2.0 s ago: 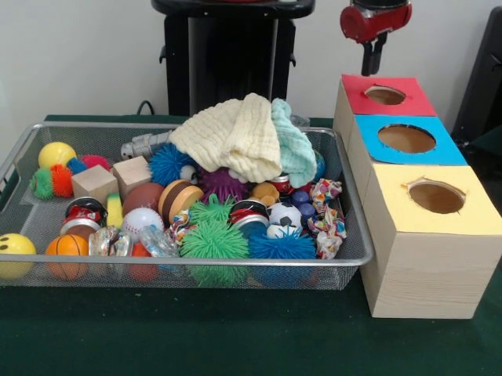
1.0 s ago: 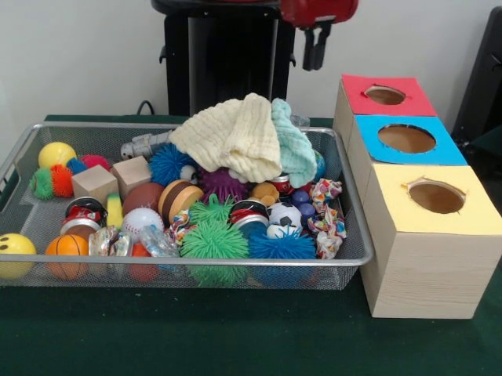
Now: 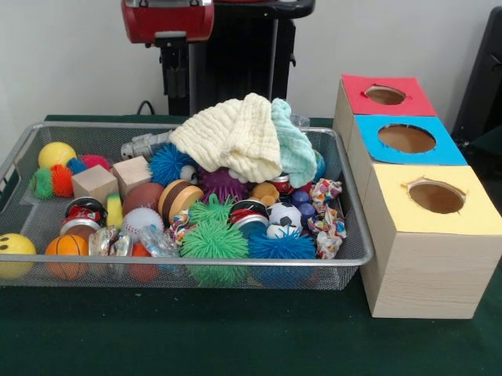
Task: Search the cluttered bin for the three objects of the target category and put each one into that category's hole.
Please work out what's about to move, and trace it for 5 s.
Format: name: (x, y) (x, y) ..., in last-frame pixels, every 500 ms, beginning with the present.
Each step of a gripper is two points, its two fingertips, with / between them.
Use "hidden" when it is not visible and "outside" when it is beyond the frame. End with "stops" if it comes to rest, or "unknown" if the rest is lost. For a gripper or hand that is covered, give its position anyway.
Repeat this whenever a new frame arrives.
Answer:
gripper: (172, 95)/(172, 95) (180, 118)/(180, 118) (190, 133)/(190, 133) (203, 142)/(203, 142) (230, 154)/(229, 154) (246, 152)/(214, 159) (246, 153)/(215, 160) (244, 167)/(212, 174) (235, 179)/(202, 185) (246, 180)/(214, 188) (263, 179)/(233, 188)

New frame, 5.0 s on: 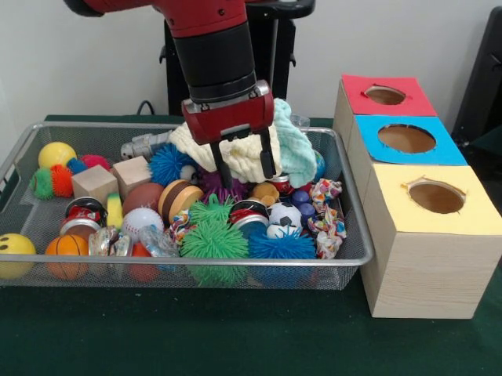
small tan plush animal: (264, 196) (264, 196) (264, 196) (264, 196) (263, 196) (259, 195) (257, 195) (257, 201) stops
cream cloth: (231, 138) (231, 138) (231, 138) (231, 138) (231, 138) (228, 139) (225, 139) (225, 144) stops
mint green cloth: (292, 145) (292, 145) (292, 145) (292, 145) (290, 145) (285, 146) (279, 147) (285, 150) stops
gripper: (263, 179)/(233, 188) (272, 183)/(243, 193) (289, 187)/(262, 197) (295, 187)/(270, 197) (289, 182)/(264, 191) (280, 183)/(255, 191) (271, 186)/(246, 193) (263, 200)/(238, 206) (269, 210)/(244, 217) (258, 215)/(256, 216) (258, 218)/(256, 218)

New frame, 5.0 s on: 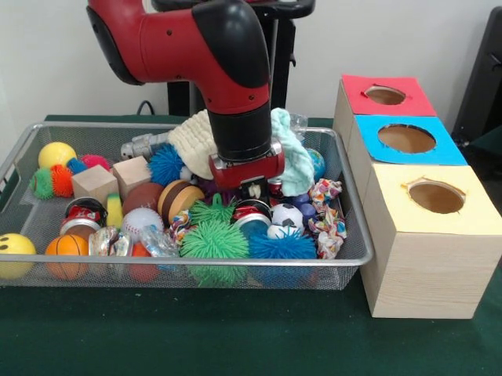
small tan plush animal: (257, 205) (253, 199) (238, 181) (240, 158) (257, 134) (302, 87) (338, 65) (352, 53) (351, 49) (368, 49) (395, 54)
purple spiky toy with eyes: (221, 189) (221, 186) (219, 182) (222, 183) (226, 184) (256, 180) (333, 170) (333, 158) (330, 153) (334, 153) (335, 152)
cream cloth: (224, 147) (224, 142) (220, 135) (218, 133) (219, 134) (232, 135) (234, 148) stops
crushed black soda can: (252, 217) (251, 220) (251, 229) (249, 225) stops
gripper: (258, 218)/(256, 218) (256, 202)/(254, 203) (231, 172)/(229, 173) (242, 151)/(239, 152) (259, 125)/(257, 127) (305, 77)/(303, 78) (343, 56)/(341, 58) (354, 46)/(352, 47) (353, 42)/(351, 44) (372, 42)/(371, 44) (400, 49)/(398, 50)

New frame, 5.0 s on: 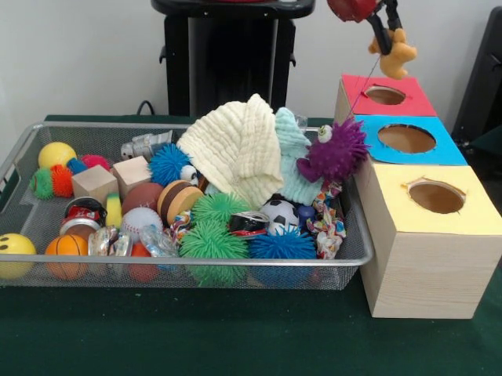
small tan plush animal: (395, 53) (397, 65) (386, 74) (372, 81) (372, 86) (373, 87) (377, 88) (384, 87) (387, 86) stops
purple spiky toy with eyes: (335, 152) (334, 149) (331, 145) stops
gripper: (395, 47)/(394, 49) (403, 59)/(401, 60) (389, 67)/(387, 68) (373, 76)/(371, 77) (374, 87)/(373, 88) (375, 87)/(373, 88) (377, 86)/(375, 87) (386, 83)/(384, 85) (389, 81)/(387, 82) stops

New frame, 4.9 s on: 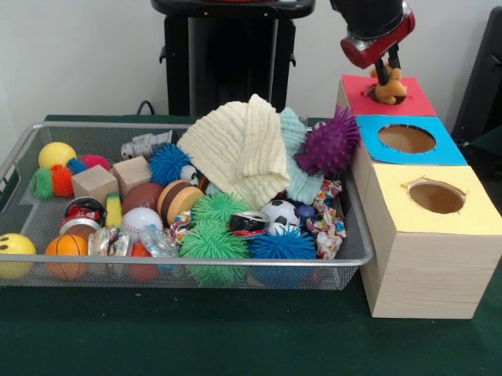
small tan plush animal: (389, 85) (394, 84) (395, 83) (391, 83) (387, 82) (383, 86) (376, 89) (374, 89) (374, 89) (381, 90) hidden
purple spiky toy with eyes: (329, 143) (329, 142) (329, 142) (329, 142) (329, 142) (329, 156) (328, 160) stops
gripper: (390, 80)/(389, 81) (396, 81)/(394, 82) (405, 75)/(388, 91) (401, 76)/(384, 91) (391, 75)/(375, 88) (383, 74)/(368, 84) (372, 78)/(355, 86) (371, 79)/(354, 87) (372, 79)/(354, 87) (382, 91)/(364, 98) (385, 122)/(364, 129)

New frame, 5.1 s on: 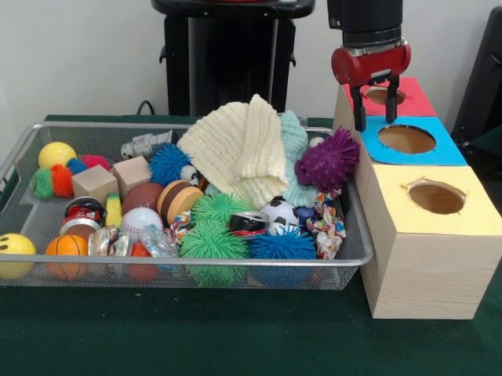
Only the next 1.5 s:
gripper: (385, 122)/(364, 129) (386, 121)/(365, 128) (384, 112)/(363, 119) (372, 77)/(350, 85)

